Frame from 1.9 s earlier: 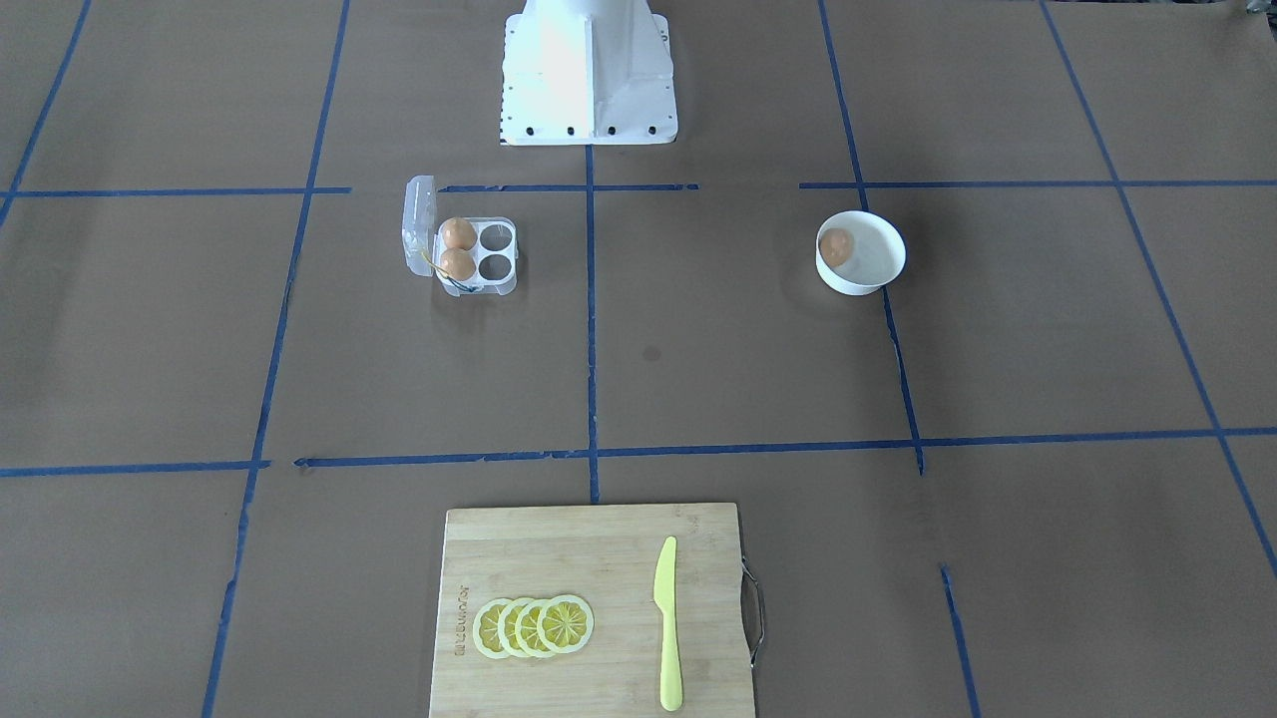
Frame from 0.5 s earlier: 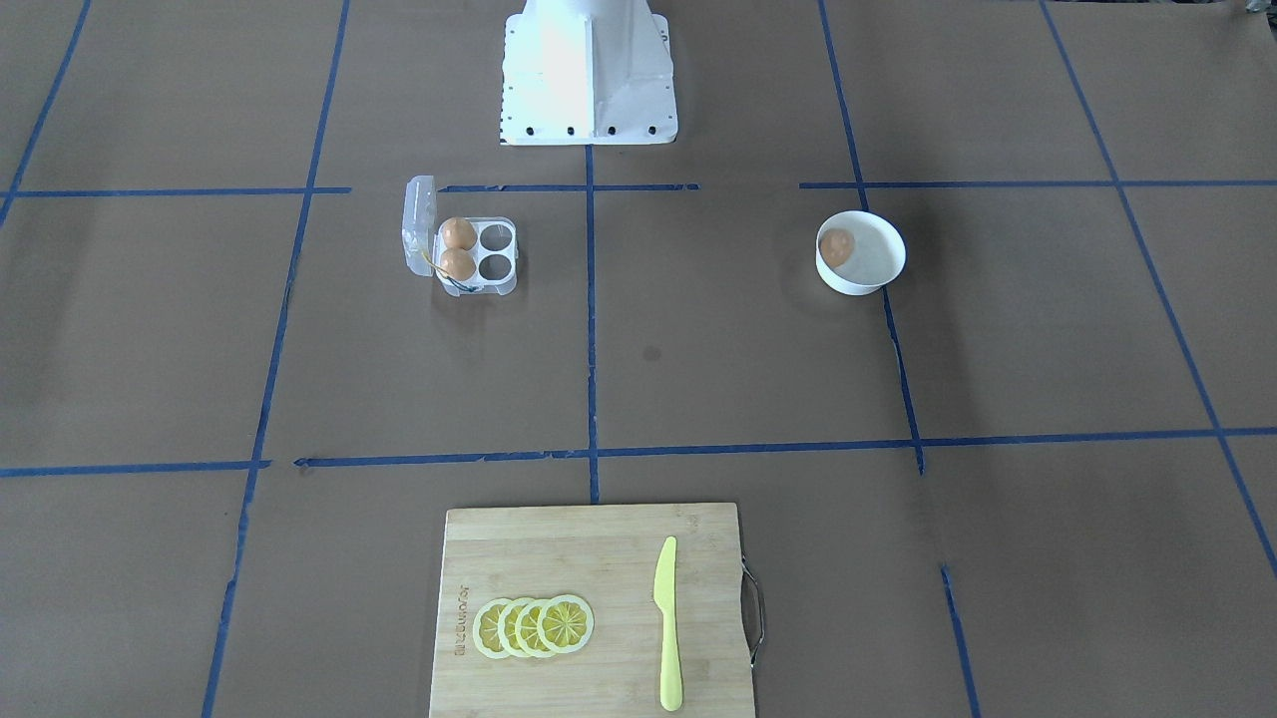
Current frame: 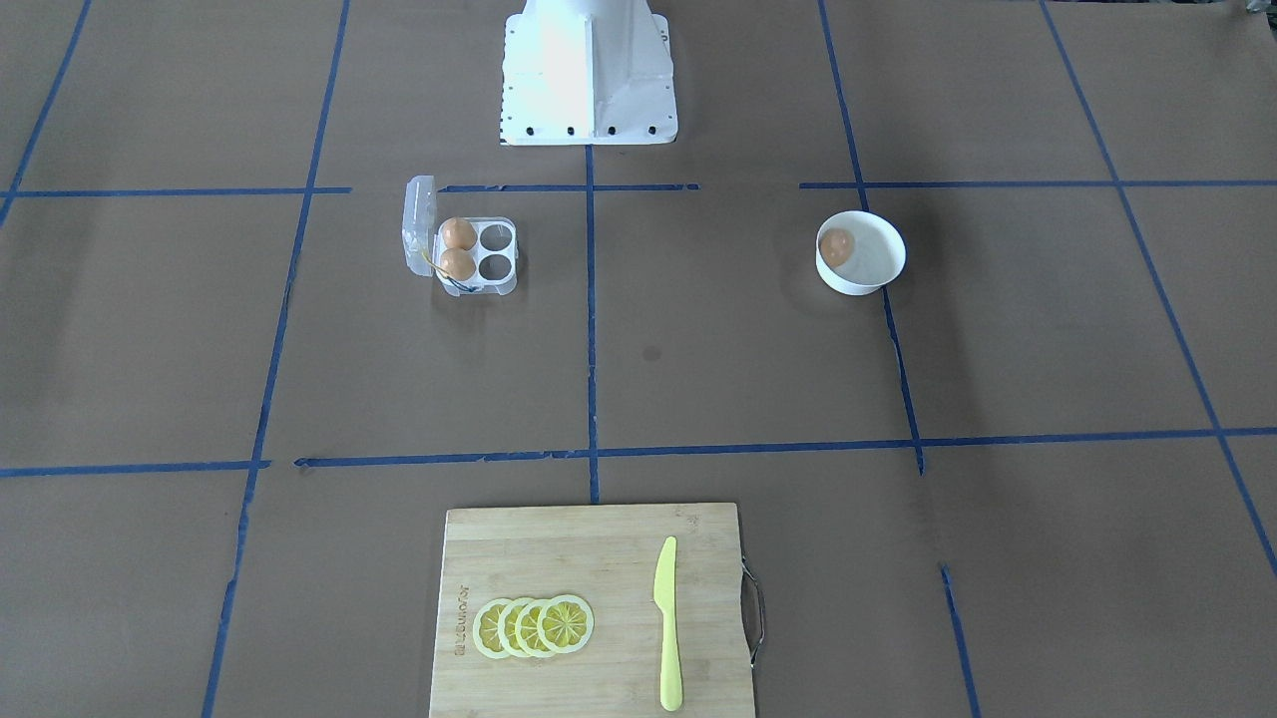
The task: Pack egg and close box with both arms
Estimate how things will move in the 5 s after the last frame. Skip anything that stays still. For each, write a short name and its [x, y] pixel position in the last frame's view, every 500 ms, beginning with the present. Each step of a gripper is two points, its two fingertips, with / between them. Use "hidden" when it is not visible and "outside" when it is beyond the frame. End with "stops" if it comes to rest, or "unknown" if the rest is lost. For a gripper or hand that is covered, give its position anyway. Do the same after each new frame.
brown egg: [836, 247] [836, 247] [836, 247] [836, 247] [836, 247] [836, 247] [835, 248] [834, 249] [835, 251] [811, 252] [770, 253]
robot's left gripper: outside outside [1217, 291]/[1149, 241] [1059, 282]/[992, 248] [935, 259]/[882, 231] [885, 246]/[842, 227] [863, 260]/[822, 243] [858, 264]/[817, 247] [852, 262]/[813, 246] stops

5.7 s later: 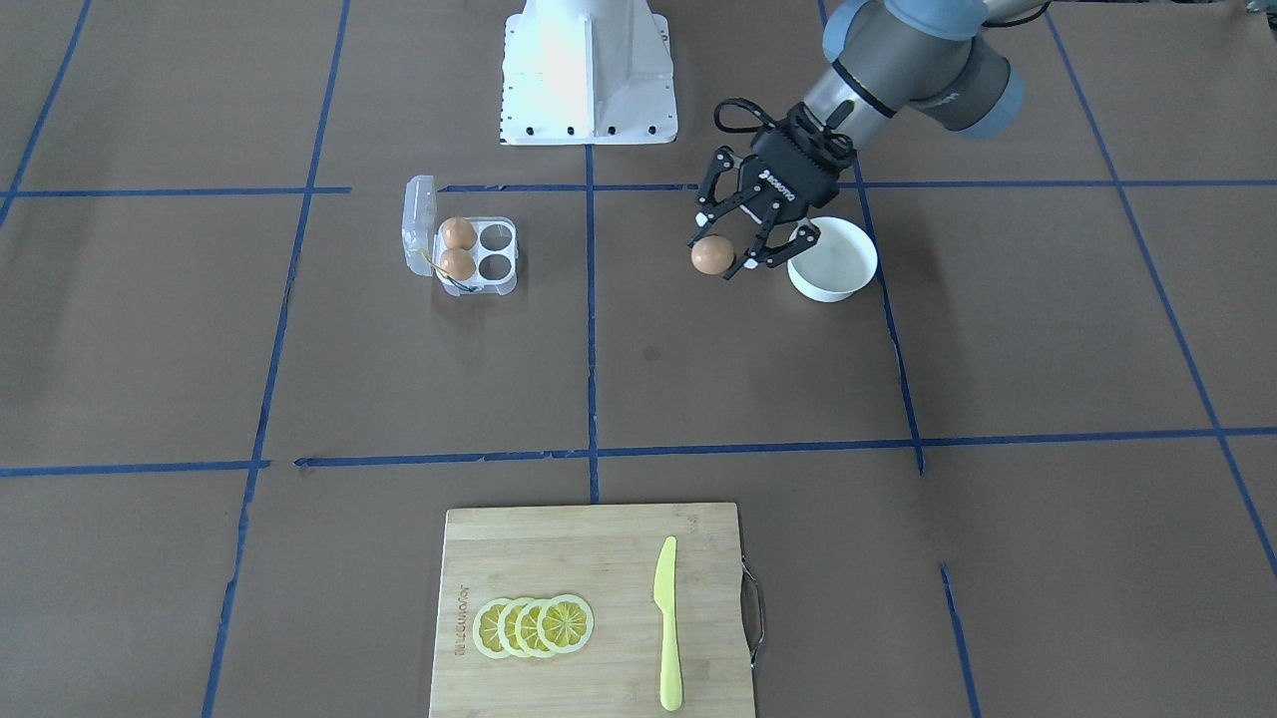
brown egg: [712, 255] [635, 246] [557, 237] [481, 227] [488, 231] stops
robot's left gripper: [715, 274]/[685, 246] [591, 253]/[568, 222] [504, 252]/[484, 221] [489, 248]/[471, 218] [488, 245]/[469, 213] [502, 251]/[469, 194] [506, 259]/[472, 201] [593, 285]/[543, 232] [881, 352]/[802, 308] [1176, 380]/[1081, 357] outside/[1236, 327]

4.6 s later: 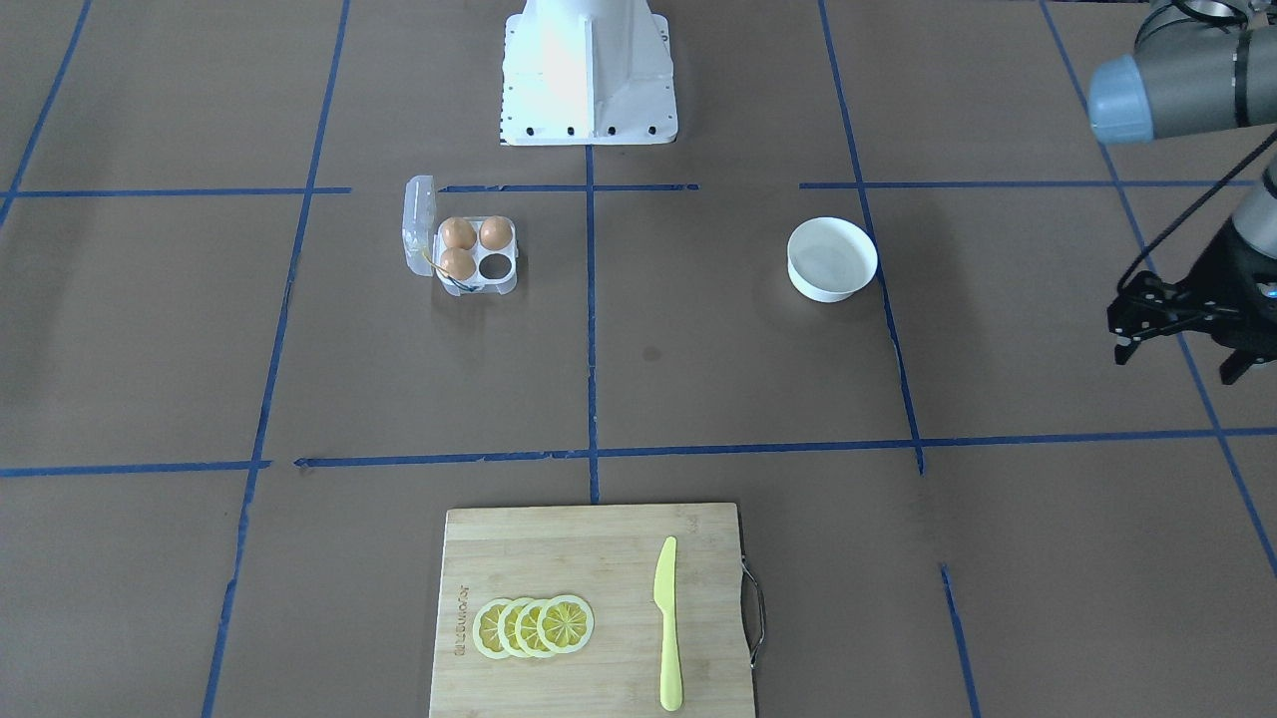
robot's left gripper: [1217, 376]/[1121, 358] outside/[1267, 311] outside outside outside outside stops
robot's right gripper: outside outside outside outside [60, 288]/[49, 292] [258, 276]/[258, 276] [409, 250]/[409, 250] [447, 238]/[447, 238] [366, 274]/[366, 274] [196, 311]/[177, 314] outside

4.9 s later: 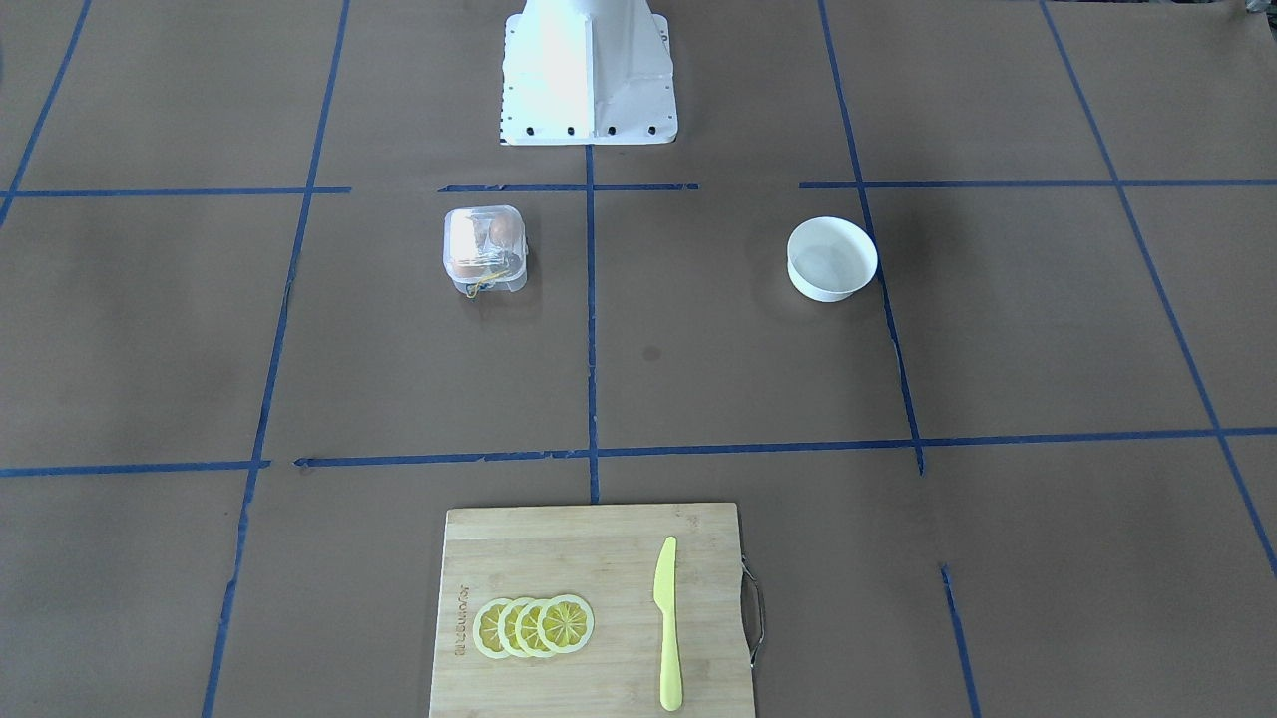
robot's right gripper: [7, 306]/outside outside outside outside outside outside stops

